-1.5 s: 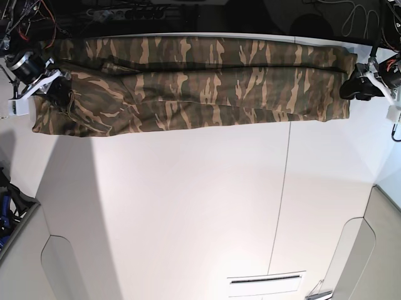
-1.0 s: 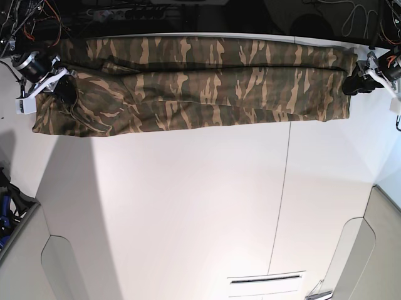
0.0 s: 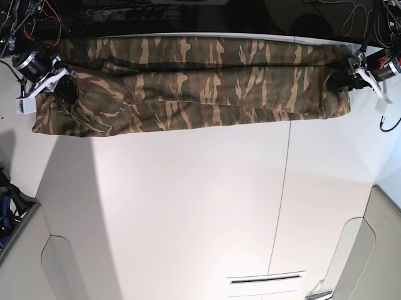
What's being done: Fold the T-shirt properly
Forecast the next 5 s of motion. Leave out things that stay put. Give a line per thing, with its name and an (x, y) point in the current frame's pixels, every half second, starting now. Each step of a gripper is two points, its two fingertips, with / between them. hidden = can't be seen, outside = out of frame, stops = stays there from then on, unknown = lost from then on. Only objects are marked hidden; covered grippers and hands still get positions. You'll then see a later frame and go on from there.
camouflage T-shirt: (187, 84) (195, 89) (203, 93) (203, 96) (191, 94) (180, 92) (175, 91) (175, 91) (156, 91) (110, 93) (108, 102)
robot's left gripper: (338, 88)/(328, 87) (336, 97)/(335, 97) (368, 126)/(367, 126) (345, 146)/(343, 144) (260, 122)/(259, 120) (218, 107)/(209, 95) (204, 110)/(192, 95) (204, 109)/(192, 95) (218, 117)/(206, 103) (271, 121)/(257, 110) (236, 75)/(225, 63)
robot's right gripper: (72, 102)/(72, 102) (73, 105)/(73, 105) (56, 120)/(56, 120) (58, 120)/(54, 120) (57, 118)/(54, 118) (66, 105)/(51, 105) (80, 92)/(67, 89) (104, 90)/(92, 89) (93, 86)/(92, 86) (26, 102)/(26, 102) (31, 137)/(30, 138)

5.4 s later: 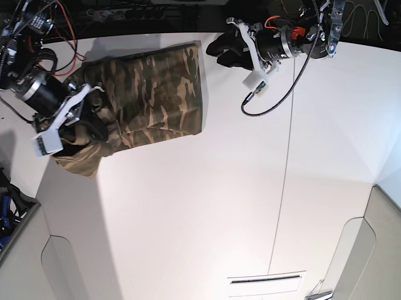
camouflage T-shirt: (130, 104) (185, 116) (188, 111) (190, 108) (190, 108) (190, 108) (190, 108) (195, 109) (207, 107) (212, 106) (213, 107)
robot's left gripper: (218, 62)/(207, 51) (218, 68)/(206, 56) (219, 80)/(207, 68) (269, 101)/(256, 93) (256, 99)/(252, 95) (197, 67)/(193, 61) (195, 59)/(191, 55) (227, 100)/(223, 97) (235, 143)/(230, 141) (238, 161)/(234, 159) (279, 121)/(274, 118)
robot's right gripper: (101, 139)/(100, 139) (193, 127)/(192, 128) (228, 88)/(215, 98) (232, 99)/(217, 111) (196, 161)/(196, 161) (179, 201)/(178, 201) (204, 184)/(204, 184) (179, 156)/(179, 156) (177, 120)/(177, 120) (171, 118)/(171, 118) (127, 95)/(127, 95)

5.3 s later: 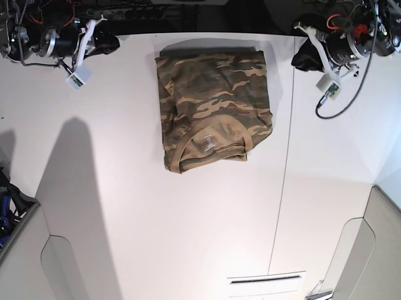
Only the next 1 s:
robot's left gripper: (293, 65)/(288, 61) outside outside
robot's right gripper: (116, 46)/(115, 47) outside outside

